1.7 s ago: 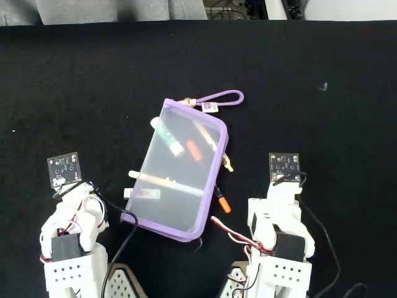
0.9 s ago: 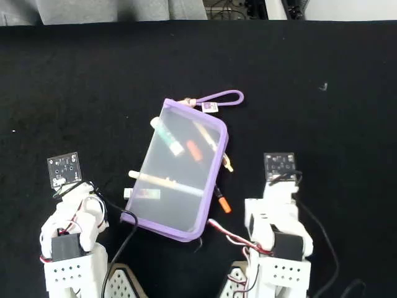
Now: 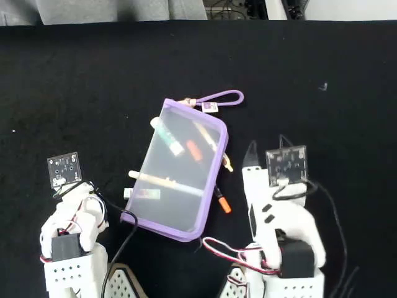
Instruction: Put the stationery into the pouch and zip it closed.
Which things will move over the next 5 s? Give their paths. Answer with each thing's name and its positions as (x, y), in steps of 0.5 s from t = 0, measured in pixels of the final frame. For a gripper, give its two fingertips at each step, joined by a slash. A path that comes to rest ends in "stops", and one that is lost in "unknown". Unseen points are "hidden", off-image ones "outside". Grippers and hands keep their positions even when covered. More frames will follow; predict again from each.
right gripper: (254, 140)/(281, 135) (248, 125)/(272, 120) (243, 109)/(264, 105) (239, 96)/(256, 93) (239, 95)/(254, 92) (239, 95)/(252, 92) (241, 91)/(254, 88) (244, 83)/(262, 81) (239, 90)/(257, 88) (231, 97)/(249, 93) (232, 95)/(247, 92)

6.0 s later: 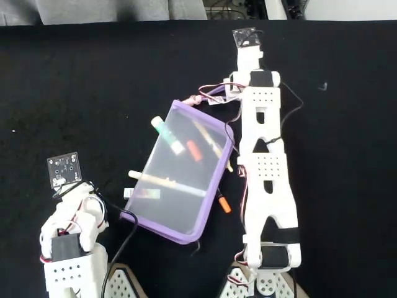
translucent purple zipper pouch: (179, 172) (179, 172) (183, 171) (188, 167) (185, 173) (179, 191) (160, 193) (166, 191) (172, 190) (178, 187) (182, 190)
left gripper: (79, 194)/(86, 192) (79, 194)/(86, 192) (79, 194)/(86, 192) (79, 194)/(86, 192) (79, 194)/(86, 192) (79, 194)/(86, 192) (79, 194)/(86, 192) (68, 178)/(83, 176) (57, 163)/(79, 160) (109, 181)/(163, 217) (123, 185)/(174, 231)
right gripper: (234, 92)/(242, 91) (236, 92)/(243, 91) (250, 69)/(257, 68) (241, 23)/(249, 20) (210, 41)/(219, 33) (175, 135)/(182, 115) (172, 148)/(175, 127) (178, 151)/(182, 130) (184, 153)/(188, 133) (187, 152)/(193, 130) (209, 165)/(214, 143)

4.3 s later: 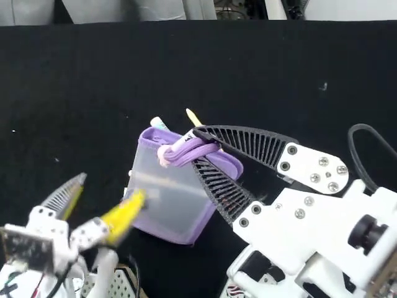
translucent purple zipper pouch: (179, 188) (180, 189) (184, 198) (174, 213) (159, 219) (165, 214) (166, 208) (156, 209) (137, 200) (136, 195) (152, 197)
left gripper: (86, 173)/(143, 191) (122, 185)/(173, 230) (124, 186)/(174, 232) (125, 186)/(174, 233) (126, 186)/(174, 232) (137, 190)/(169, 225) (146, 201)/(154, 218) (132, 206)/(139, 224) (106, 210)/(116, 228) (102, 206)/(120, 226) (119, 198)/(145, 222)
right gripper: (187, 151)/(193, 130) (198, 159)/(204, 137) (203, 191)/(207, 168) (176, 241)/(176, 216) (163, 262)/(159, 239) (171, 255)/(166, 233) (189, 212)/(186, 190) (224, 134)/(224, 116) (253, 77)/(260, 62) (273, 59)/(284, 47) (289, 57)/(301, 48)

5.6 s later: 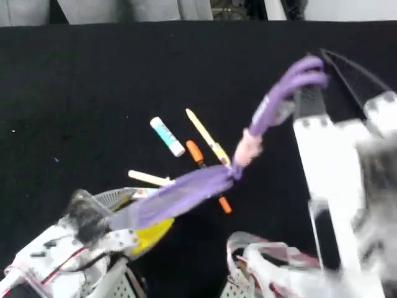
translucent purple zipper pouch: (171, 200) (167, 183) (198, 176) (230, 180) (230, 181) (230, 181) (230, 181) (232, 184) (234, 188) (236, 192) (239, 192)
peach and white pen: (170, 184) (170, 184) (170, 184) (170, 184) (170, 184) (170, 184) (170, 184) (166, 188) (161, 193) (156, 199) (140, 160)
white rectangular eraser: (142, 194) (142, 194) (142, 194) (142, 194) (142, 194) (143, 194) (144, 194) (139, 196) (132, 199) (125, 202) (118, 202)
left gripper: (139, 188)/(175, 217) (81, 168)/(139, 184) (85, 158)/(139, 166) (95, 147)/(144, 147) (104, 150)/(149, 142) (114, 165)/(154, 151) (124, 180)/(160, 161) (132, 178)/(159, 163) (138, 171)/(157, 163) (145, 165)/(154, 163) (122, 129)/(131, 125)
right gripper: (308, 54)/(321, 50) (318, 56)/(332, 52) (366, 47)/(376, 43) (396, 55)/(396, 47) stops

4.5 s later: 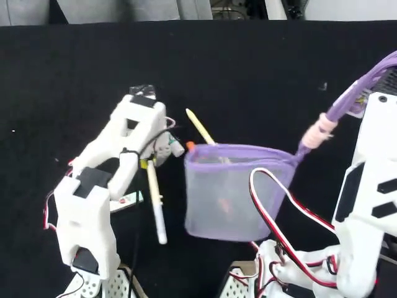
translucent purple zipper pouch: (236, 192) (239, 192) (241, 216) (242, 219) (243, 218) (242, 217) (242, 217) (235, 207) (241, 212) stops
peach and white pen: (156, 199) (140, 160) (128, 99) (91, 153) (159, 159) (161, 171) (164, 183) (183, 184) (214, 212) hidden hidden
left gripper: (145, 165)/(154, 163) (122, 129)/(131, 125) (101, 56)/(110, 50) (16, 120)/(34, 116) (104, 116)/(119, 121) (108, 129)/(123, 136) (112, 143)/(126, 150) (147, 141)/(164, 153) (140, 146)/(173, 167) (105, 89)/(138, 81) (150, 112)/(176, 100)
right gripper: (396, 55)/(396, 47) (396, 55)/(396, 47) (331, 74)/(345, 70) (309, 71)/(322, 66) (305, 64)/(318, 60) (304, 64)/(317, 60) (303, 64)/(316, 60) (303, 64)/(316, 60) (304, 64)/(317, 60) (308, 64)/(320, 60) (313, 64)/(326, 60)

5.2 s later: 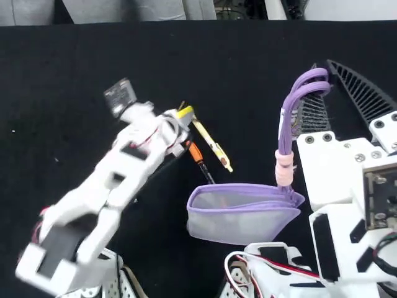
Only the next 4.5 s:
yellow patterned pen: (210, 140) (210, 140) (210, 140) (210, 140) (210, 138) (168, 80) (171, 78) (178, 102) (184, 125) (190, 148)
left gripper: (168, 121)/(191, 108) (182, 122)/(199, 111) (190, 124)/(202, 115) (194, 125)/(201, 119) (194, 122)/(202, 116) (145, 61)/(154, 55) (139, 38)/(153, 29) (147, 61)/(162, 56) (155, 83)/(171, 82) (163, 106)/(180, 109)

